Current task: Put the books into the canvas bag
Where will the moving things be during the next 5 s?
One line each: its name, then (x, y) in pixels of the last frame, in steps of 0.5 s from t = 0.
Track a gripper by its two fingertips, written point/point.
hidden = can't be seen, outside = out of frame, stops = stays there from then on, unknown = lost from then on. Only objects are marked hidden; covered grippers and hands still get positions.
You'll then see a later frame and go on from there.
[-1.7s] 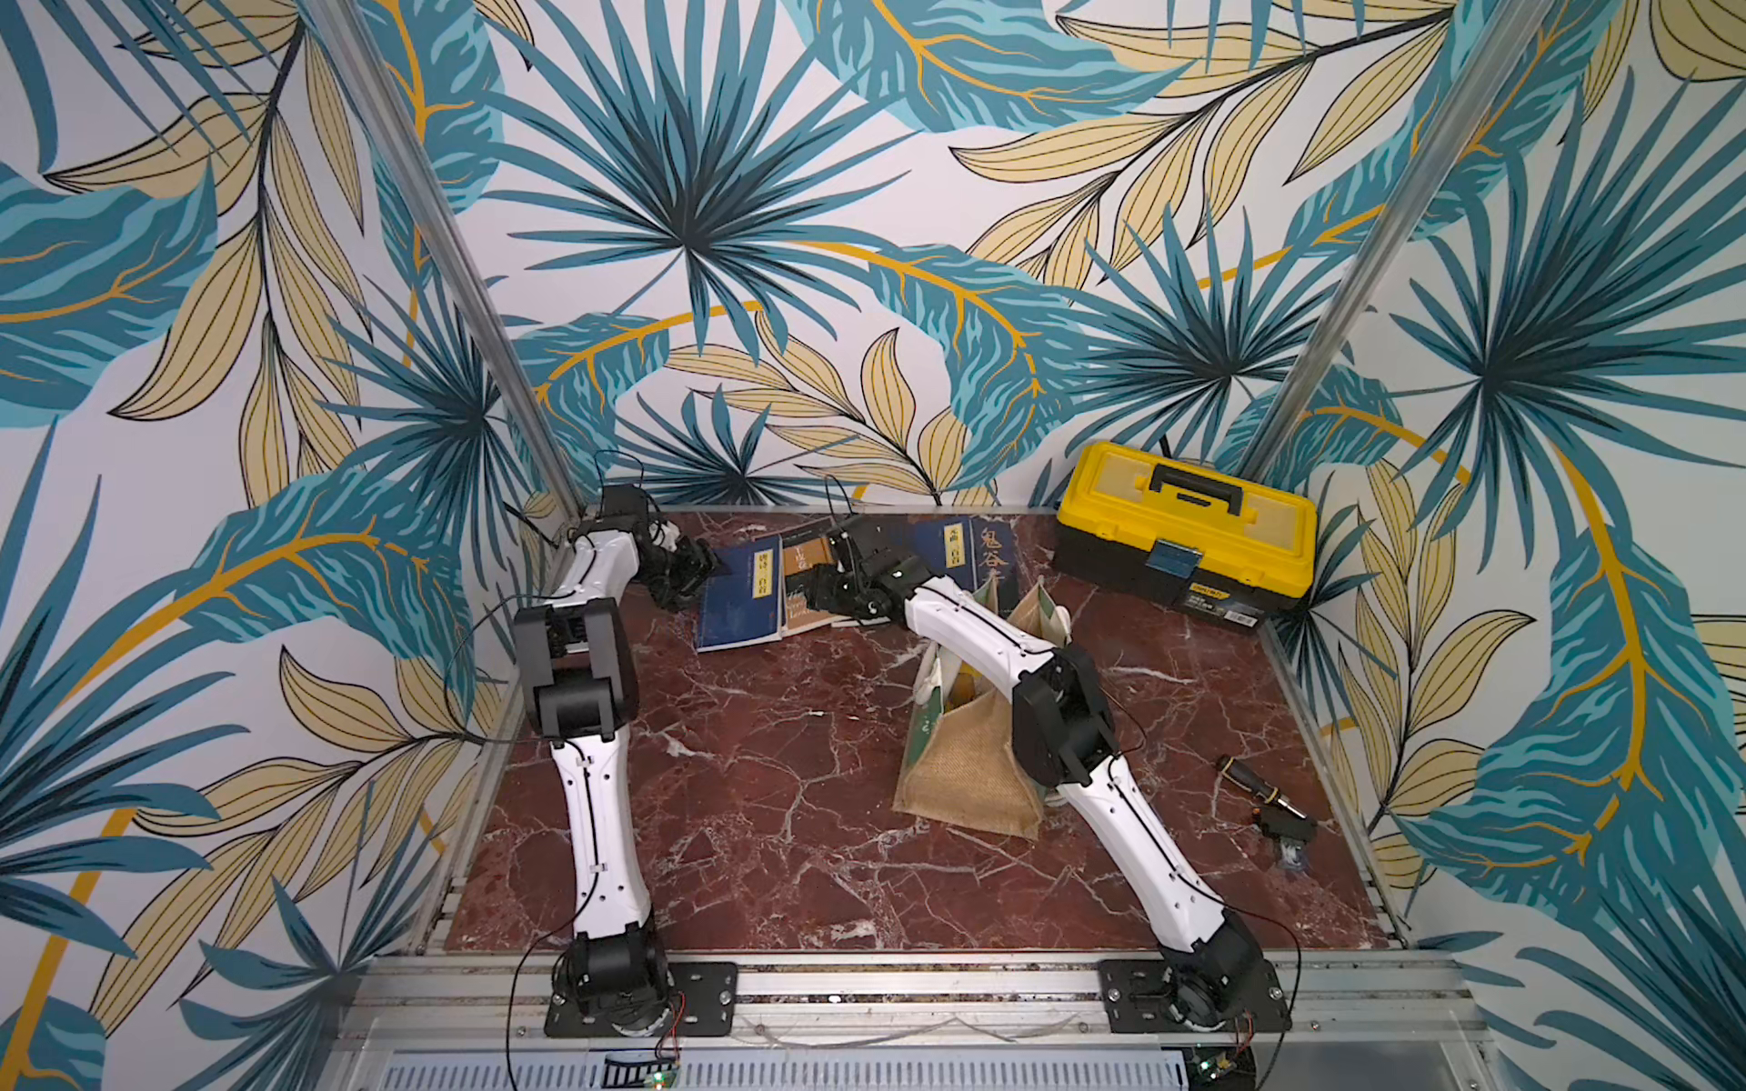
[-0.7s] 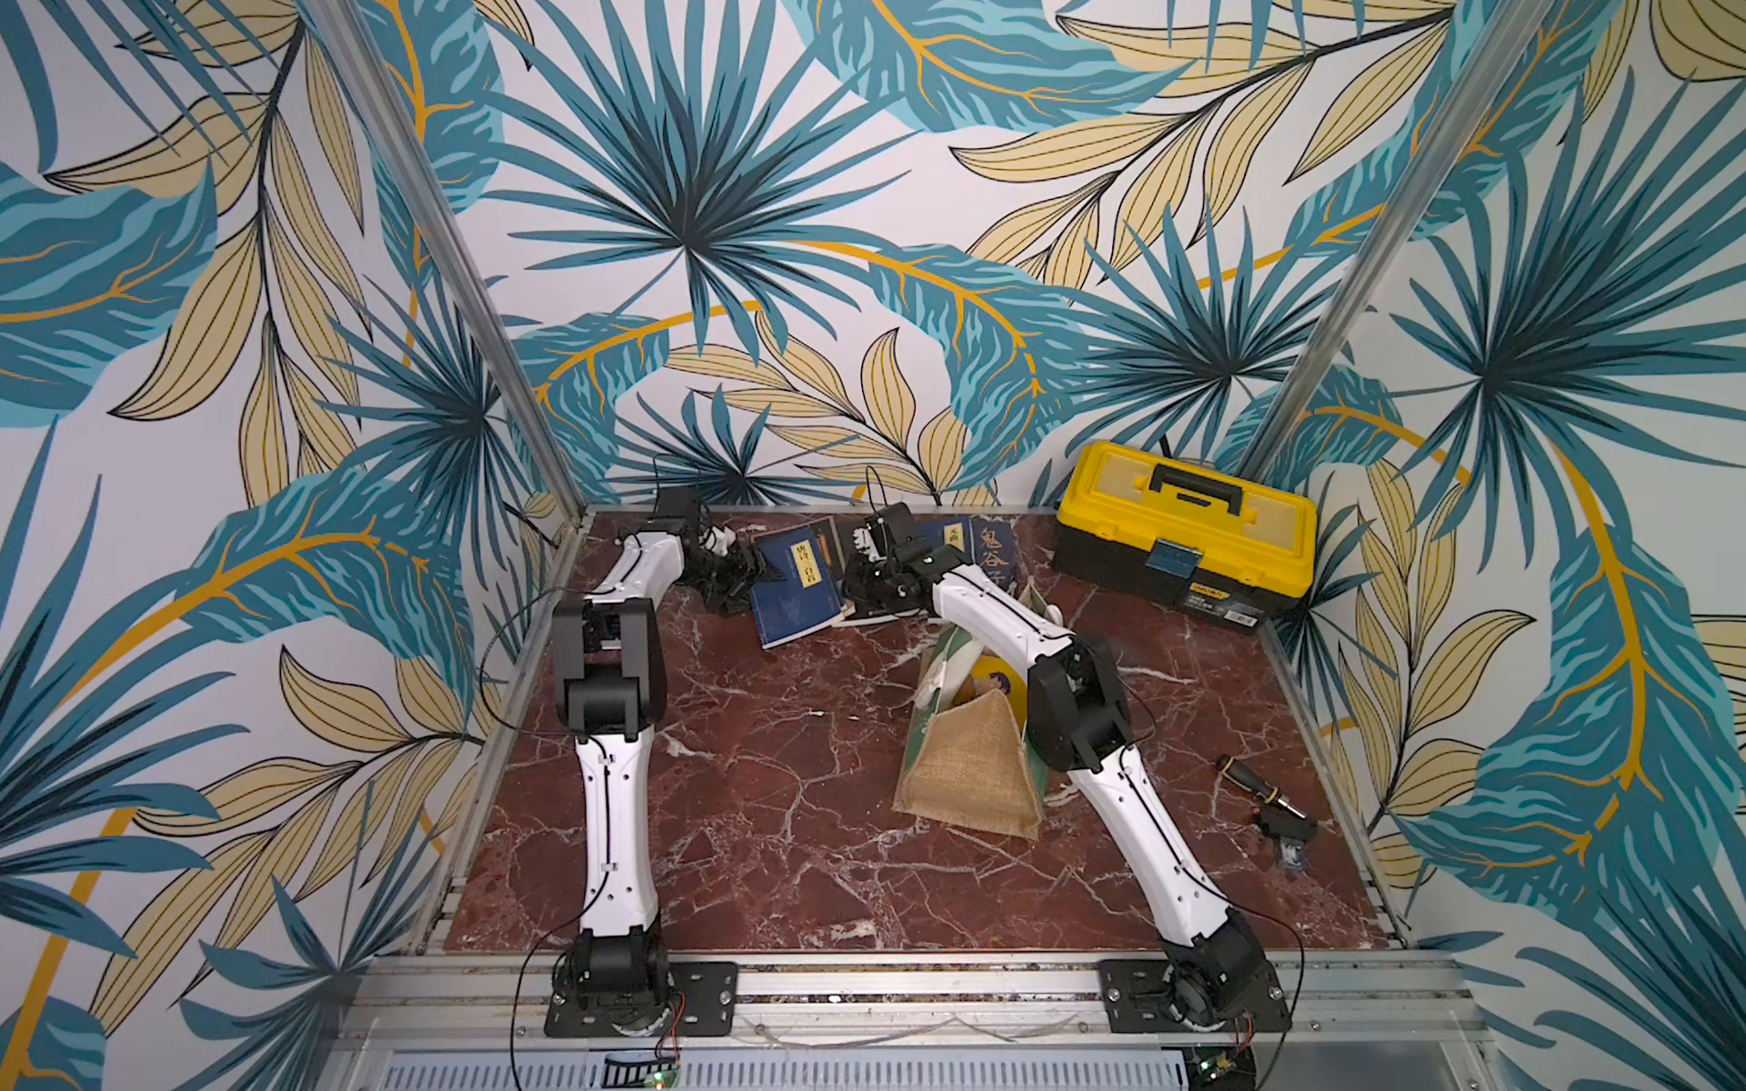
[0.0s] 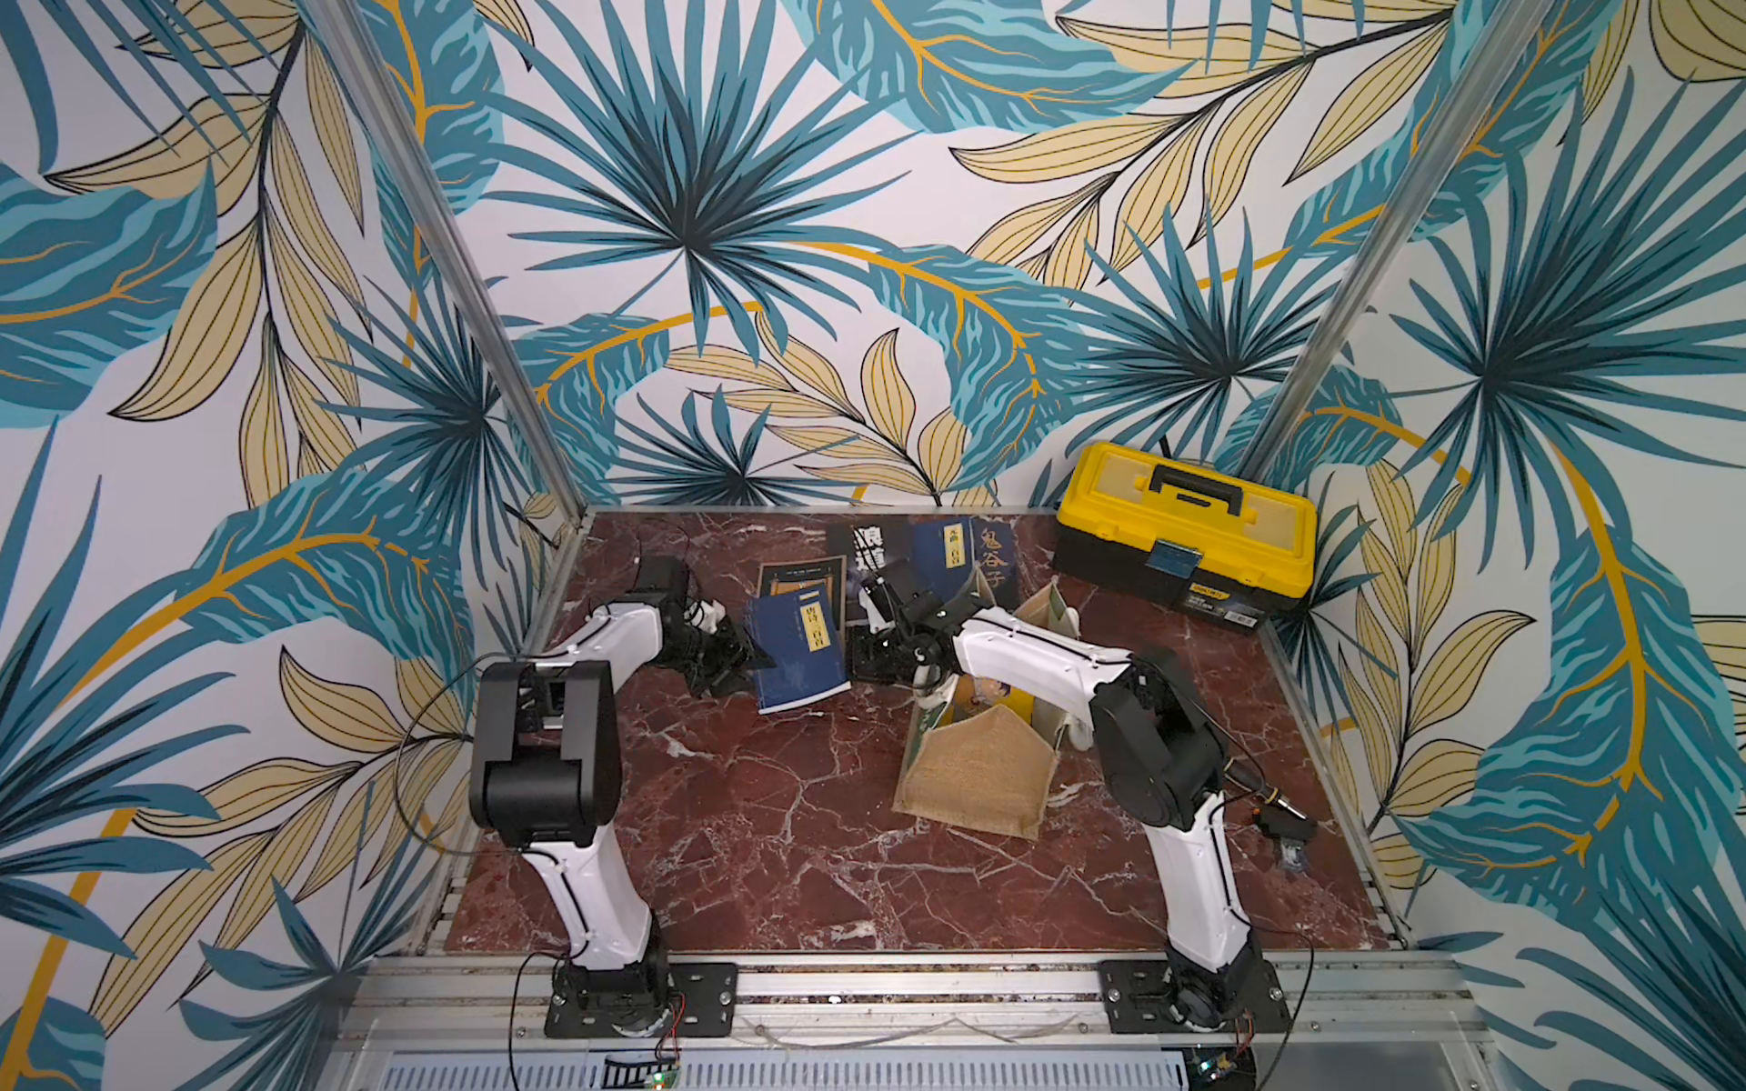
blue book with long yellow title label: (799, 649) (799, 662) (799, 674) (796, 667) (789, 645) (781, 621) (790, 605) (797, 597) (848, 590) (929, 586) (1059, 614)
robot's left gripper: (758, 680)/(775, 663) (764, 717)/(780, 698) (768, 724)/(784, 702) (770, 707)/(774, 701) (764, 697)/(771, 686) (755, 665)/(757, 663) (752, 657)/(754, 657) (756, 652)/(757, 653) (755, 647)/(756, 648) (792, 633)/(801, 634) (937, 629)/(976, 631)
robot's right gripper: (848, 670)/(849, 670) (851, 689)/(852, 690) (841, 699)/(863, 699) (847, 706)/(849, 707) (841, 686)/(843, 686) (831, 654)/(849, 657) (853, 611)/(883, 605) (832, 600)/(854, 597) (837, 592)/(837, 592) (959, 586)/(962, 587) (1073, 620)/(1079, 621)

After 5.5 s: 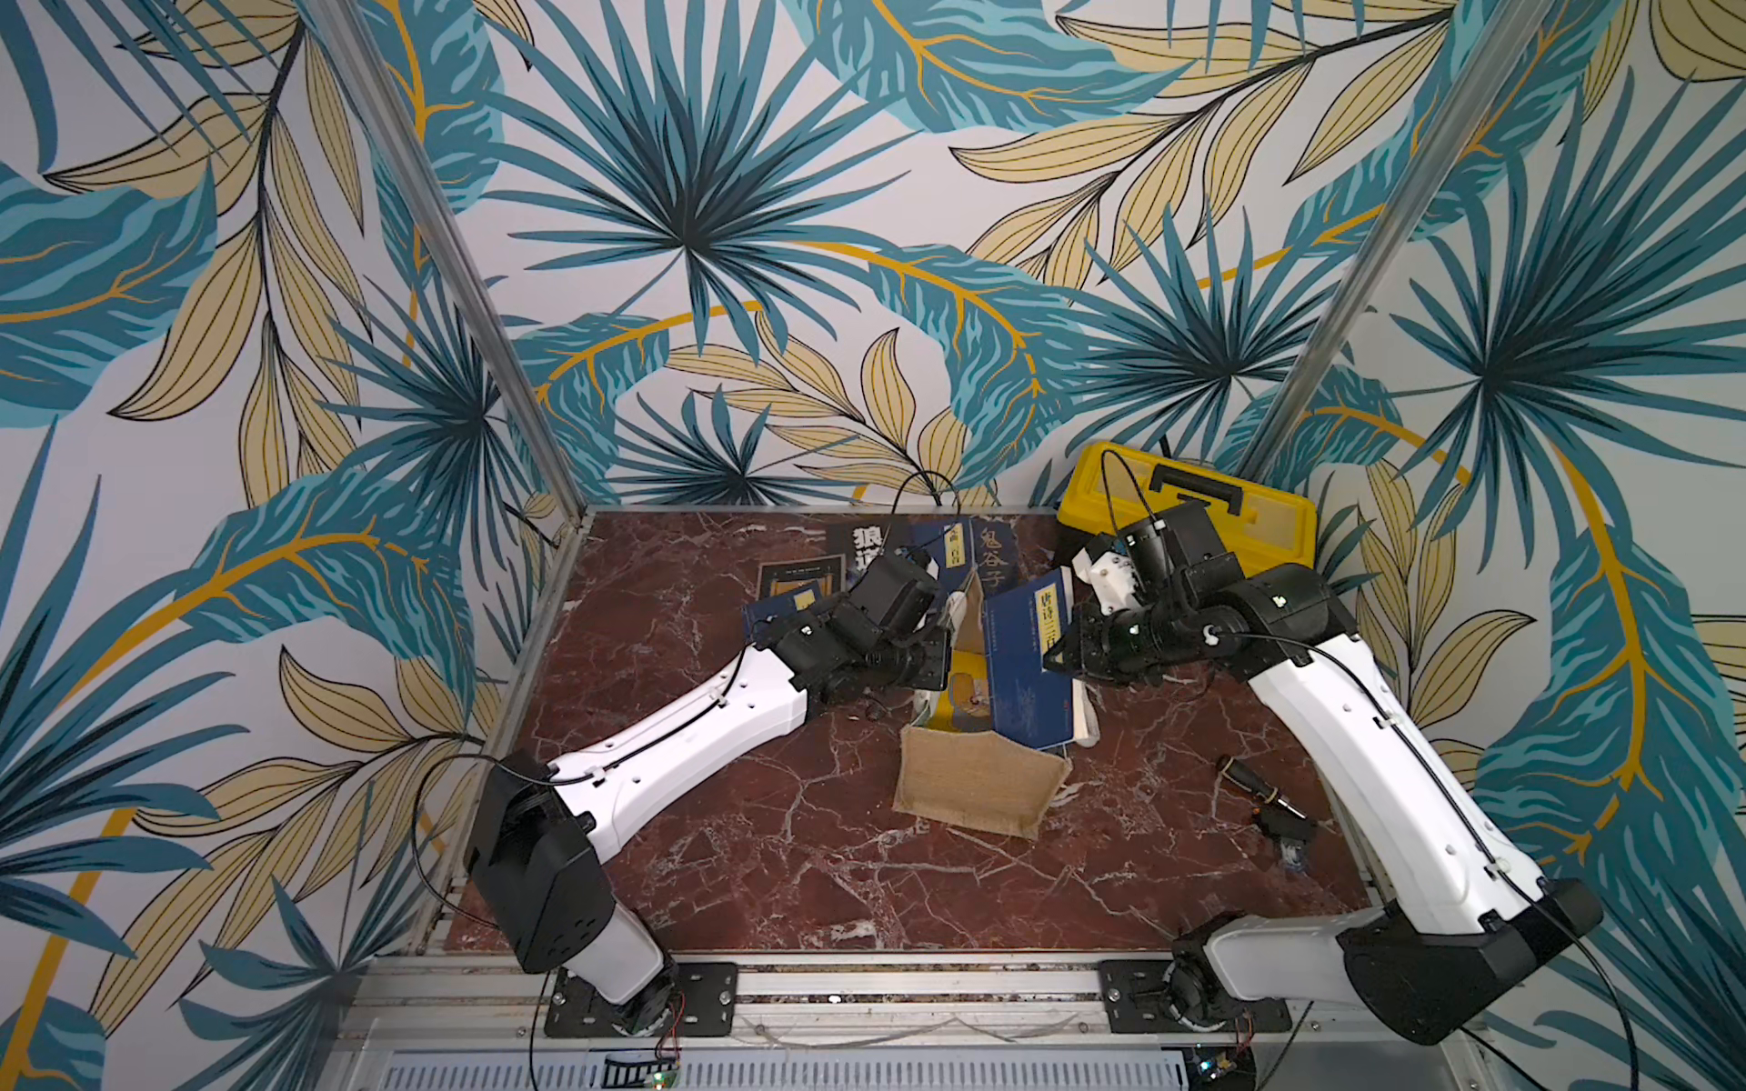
blue book with long yellow title label: (1029, 663) (1036, 660) (1017, 673) (993, 690) (977, 703) stops
blue book with two-character yellow label: (794, 649) (794, 649) (794, 649) (794, 649) (794, 649) (794, 649) (794, 649) (793, 649) (786, 642) (767, 608) (767, 586)
robot's left gripper: (933, 653)/(943, 654) (931, 655)/(931, 655) (930, 657)/(930, 657) (932, 661)/(932, 661) (922, 664)/(935, 663) (772, 641)/(809, 631) (733, 693)/(756, 668) (752, 704)/(772, 678) (774, 671)/(776, 669) (750, 645)/(753, 644) (752, 639)/(754, 639)
robot's right gripper: (1046, 662)/(1052, 664) (1054, 663)/(1059, 664) (1012, 677)/(1018, 679) (982, 674)/(986, 677) (996, 662)/(1030, 672) (899, 578)/(938, 575) (801, 632)/(838, 623) (811, 635)/(842, 632) (809, 655)/(833, 654) (807, 593)/(839, 591) (823, 598)/(858, 598)

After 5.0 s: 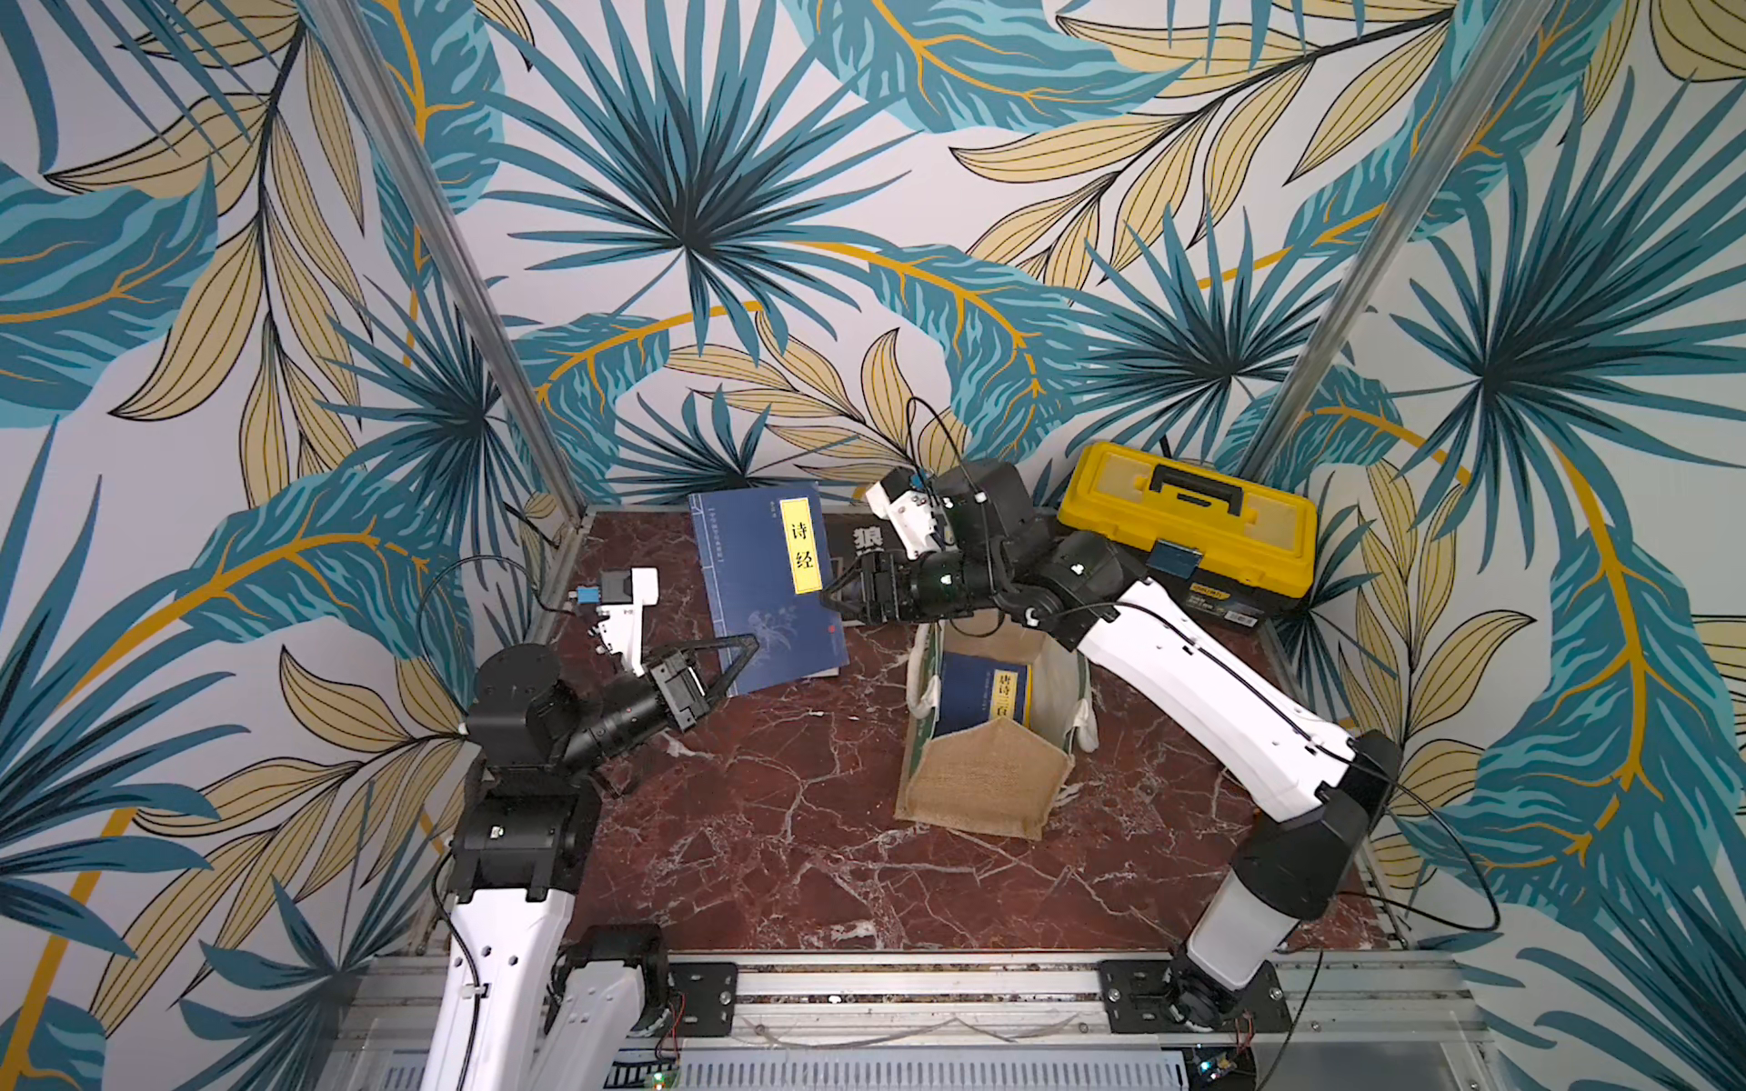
blue book with two-character yellow label: (767, 586) (853, 580) (941, 576) (1046, 629) (1046, 626) (1027, 624) (987, 675) (978, 696) (977, 701) (977, 701) (1021, 699)
tan canvas bag: (988, 712) (988, 712) (988, 712) (988, 712) (988, 712) (988, 712) (988, 712) (988, 712) (988, 712) (988, 712) (1028, 712)
robot's left gripper: (752, 639)/(754, 639) (784, 637)/(786, 637) (839, 640)/(851, 645) (920, 643)/(956, 641) (915, 674)/(943, 673) (926, 674)/(927, 674) (930, 671)/(931, 671) (930, 673)/(931, 673) (915, 673)/(933, 673) (835, 673)/(861, 668) (932, 714)/(954, 710)
robot's right gripper: (823, 598)/(858, 598) (848, 577)/(851, 578) (963, 574)/(965, 575) (1078, 628)/(1083, 629) (1069, 627)/(1075, 628) (1049, 614)/(1055, 616) (1011, 672)/(1015, 673) (994, 687)/(1020, 698) (1028, 638)/(1068, 652) (1022, 617)/(1061, 628) (1028, 591)/(1067, 600)

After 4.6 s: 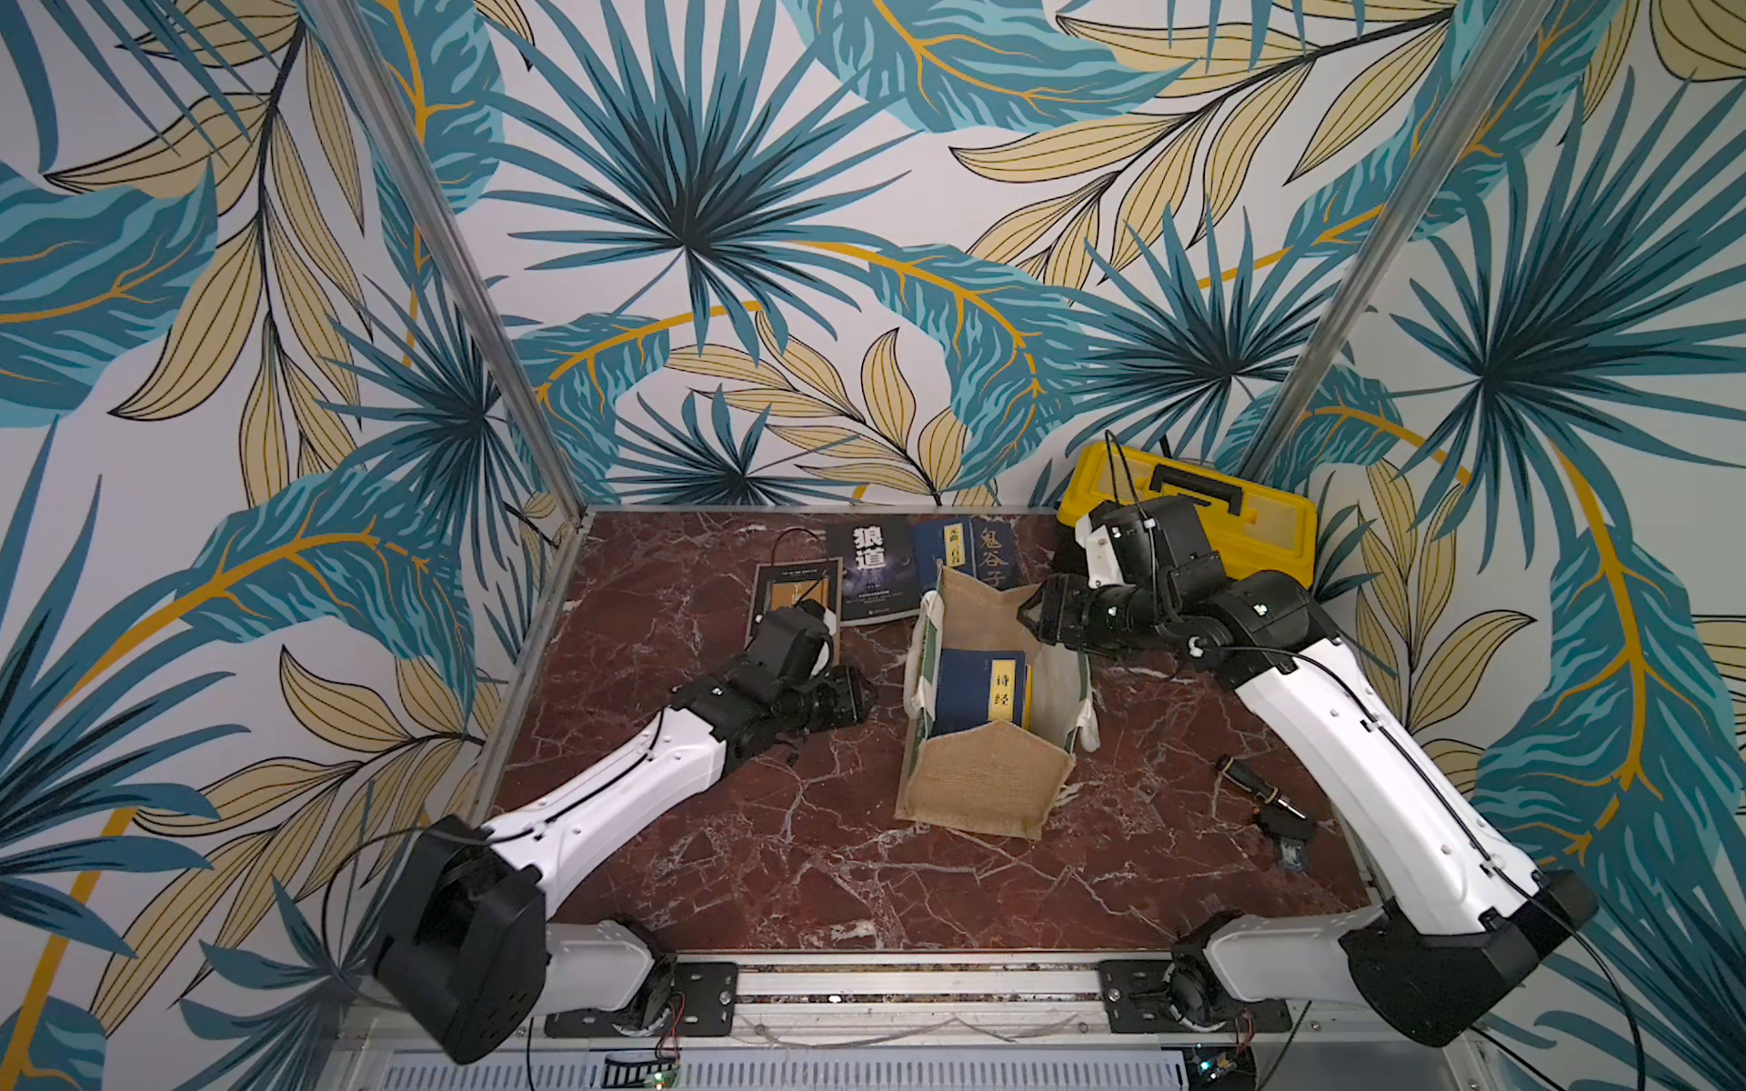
blue book with two-character yellow label: (977, 701) (1037, 698) stops
black and orange book: (794, 616) (794, 616) (794, 616) (794, 616) (802, 625) (812, 637) (791, 655) (791, 655) (793, 655) (806, 662) (823, 678)
tan canvas bag: (988, 712) (1042, 712) stops
robot's left gripper: (852, 700)/(876, 694) (950, 700)/(973, 696) (815, 627)/(843, 616) (744, 616)/(772, 598) (742, 627)/(769, 608) (760, 644)/(774, 628) (798, 666)/(808, 653) (744, 678)/(767, 657) (731, 676)/(753, 654) (761, 695)/(777, 673) (780, 699)/(791, 684)
robot's right gripper: (1020, 613)/(1059, 624) (1020, 575)/(1058, 583) (892, 543)/(929, 547) (832, 600)/(866, 604) (812, 612)/(843, 621) (821, 622)/(844, 630) (833, 670)/(852, 676) (837, 672)/(868, 680) (822, 655)/(846, 660) (841, 673)/(855, 676) (859, 691)/(870, 693)

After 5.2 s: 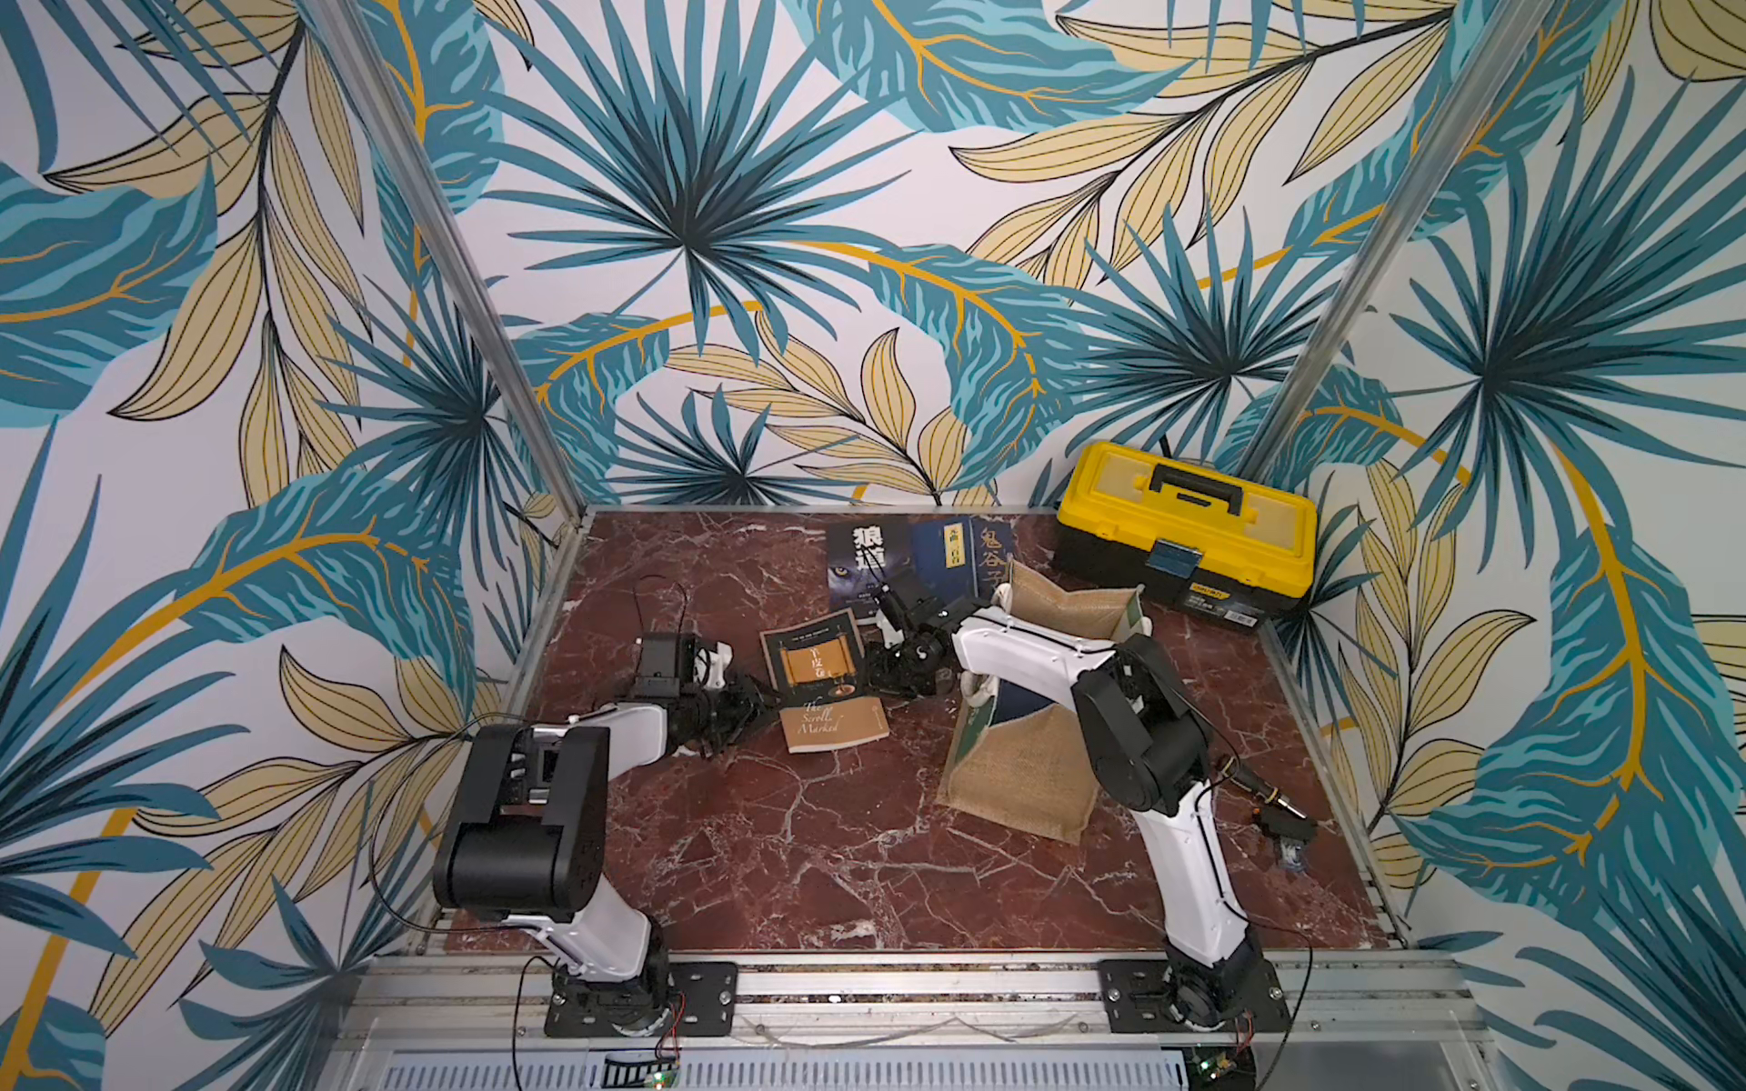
black and orange book: (824, 682) (827, 685) (827, 693) (816, 692) (822, 660) (838, 590) (864, 565) (883, 550) (916, 548) (1033, 579) (1120, 613)
robot's left gripper: (781, 712)/(790, 701) (784, 720)/(798, 703) (788, 732)/(805, 707) (814, 716)/(817, 710) (808, 666)/(811, 662) (815, 608)/(818, 606) (853, 610)/(856, 610) (879, 591)/(880, 591) (883, 585)/(885, 584) (933, 609)/(948, 601) (990, 653)/(1030, 653)
robot's right gripper: (863, 693)/(873, 695) (865, 696)/(876, 698) (861, 696)/(877, 701) (845, 712)/(864, 717) (834, 653)/(866, 656) (882, 571)/(916, 580) (889, 564)/(908, 580) (911, 571)/(924, 590) (924, 567)/(927, 572) (1070, 611)/(1078, 615) (1131, 638)/(1141, 641)

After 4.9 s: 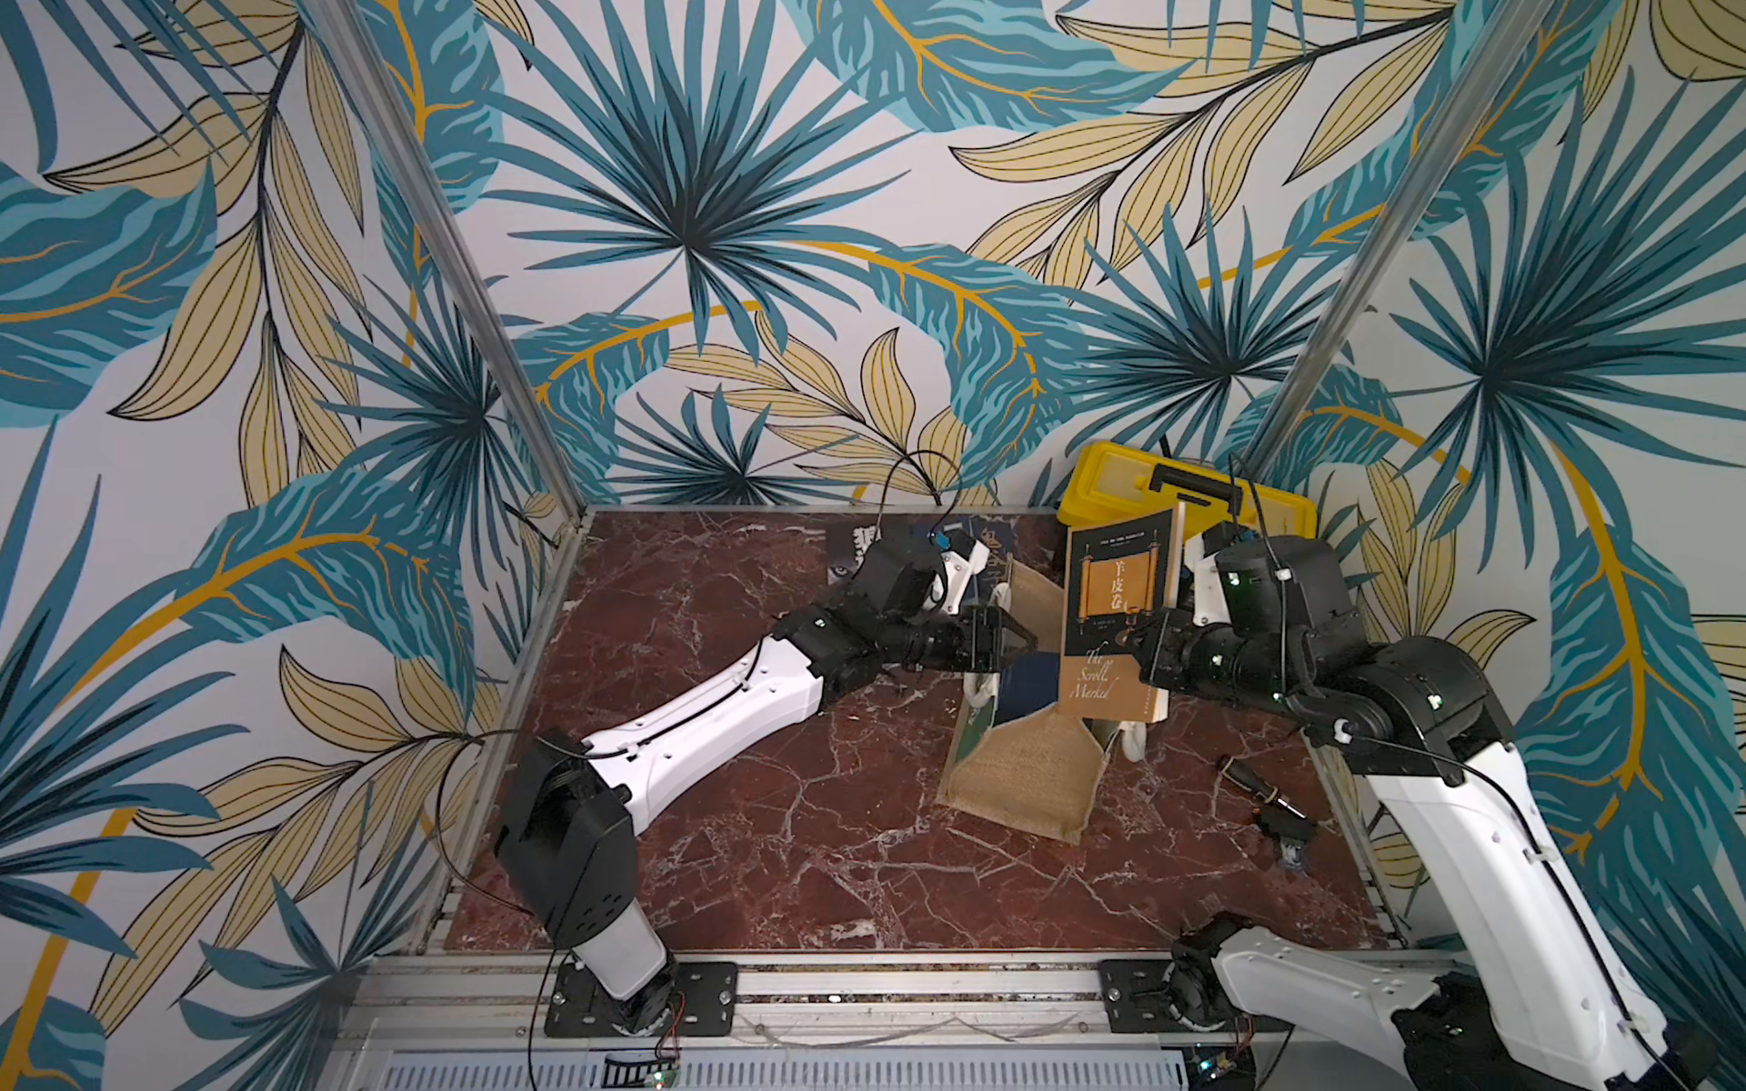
black and orange book: (1118, 616) (1124, 600) (1078, 627) (1050, 693) (996, 703) (893, 702) (793, 699) (742, 704) stops
tan canvas bag: (1042, 712) (1042, 712) (1042, 712) (1037, 720) (1004, 722) (913, 715) (814, 707) (767, 704) (767, 704) (767, 704) (750, 712)
robot's left gripper: (994, 642)/(1032, 642) (988, 676)/(992, 676) (994, 678)/(995, 678) (982, 691)/(983, 691) (969, 688)/(970, 688) (826, 677)/(827, 677) (674, 690)/(687, 684) (705, 611)/(738, 602) (893, 563)/(933, 564) (922, 579)/(960, 576) (840, 577)/(877, 567)
robot's right gripper: (1131, 639)/(1142, 642) (1135, 623)/(1146, 626) (1087, 643)/(1098, 645) (1069, 709)/(1078, 712) (1018, 711)/(1026, 715) (908, 715)/(916, 718) (768, 670)/(792, 675) (847, 580)/(882, 581) (965, 574)/(997, 586) (970, 570)/(998, 585) (934, 555)/(960, 568)

